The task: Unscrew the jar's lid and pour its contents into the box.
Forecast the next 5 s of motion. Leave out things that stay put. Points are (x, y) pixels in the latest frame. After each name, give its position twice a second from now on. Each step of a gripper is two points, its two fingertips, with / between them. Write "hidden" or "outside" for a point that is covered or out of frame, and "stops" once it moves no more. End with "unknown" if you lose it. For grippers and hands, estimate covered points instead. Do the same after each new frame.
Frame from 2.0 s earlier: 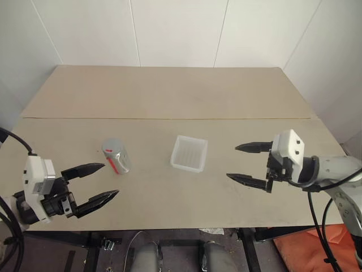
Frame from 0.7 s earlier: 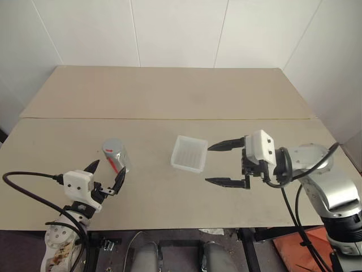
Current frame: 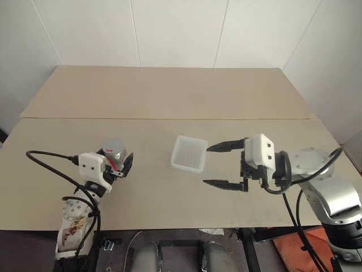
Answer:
silver can-shaped jar: (117, 158) (128, 152) (142, 145) (158, 141) (158, 140) (156, 150) (152, 147) (151, 143) (144, 143) (141, 144) (154, 140)
gray lid with red mark: (113, 147) (125, 139) (140, 128) (156, 125) (157, 125) (152, 133) (149, 131) (148, 128) (141, 128) (137, 129) (151, 124)
left gripper: (106, 146)/(133, 152) (126, 141)/(144, 151) (148, 134)/(157, 148) (165, 131)/(172, 146) (165, 131)/(172, 146) (162, 141)/(168, 161) (159, 139)/(166, 157) (158, 135)/(166, 150) (151, 134)/(158, 149) (149, 135)/(156, 151) (160, 133)/(167, 147)
right gripper: (206, 150)/(203, 181) (193, 134)/(187, 164) (176, 114)/(168, 143) (159, 108)/(148, 135) (153, 113)/(145, 132) (139, 121)/(149, 147) (140, 113)/(145, 143) (138, 108)/(127, 137) (148, 105)/(136, 131) (168, 94)/(154, 117) (139, 103)/(126, 130)

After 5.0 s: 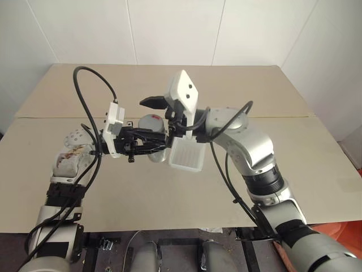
silver can-shaped jar: (154, 140) (150, 139) (149, 139) (156, 139) (156, 139) (155, 139) (147, 131) (158, 122) (170, 113) (187, 118) (182, 115)
gray lid with red mark: (151, 124) (148, 124) (146, 125) (153, 125) (153, 125) (152, 120) (228, 114) (233, 138) (234, 150) (237, 158) (235, 157)
small brown nut: hidden hidden hidden hidden hidden hidden hidden hidden hidden (188, 142) (183, 156)
left gripper: (160, 133)/(167, 147) (158, 131)/(165, 146) (157, 131)/(163, 147) (162, 131)/(170, 147) (162, 131)/(170, 147) (162, 131)/(169, 146) (152, 121)/(162, 134) (164, 116)/(173, 123) (177, 111)/(184, 111) (195, 120)/(201, 119) (188, 115)/(196, 116)
right gripper: (139, 103)/(126, 130) (148, 104)/(136, 131) (175, 94)/(163, 118) (156, 105)/(145, 134) (150, 108)/(139, 135) (145, 110)/(136, 128) (222, 110)/(214, 116) (223, 127)/(215, 134) (218, 130)/(208, 141) (216, 134)/(206, 150) (218, 135)/(208, 153)

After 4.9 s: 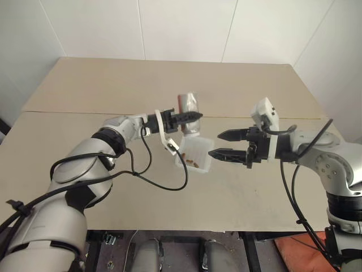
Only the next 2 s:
silver can-shaped jar: (189, 114) (154, 117) (153, 127) (151, 136) (150, 144)
left gripper: (197, 117)/(203, 115) (153, 108)/(166, 118) (142, 122)/(156, 135) (130, 137)/(146, 153) (114, 146)/(130, 168)
right gripper: (217, 136)/(208, 153) (219, 132)/(209, 151) (219, 135)/(209, 155) (219, 139)/(210, 159) (225, 142)/(216, 162)

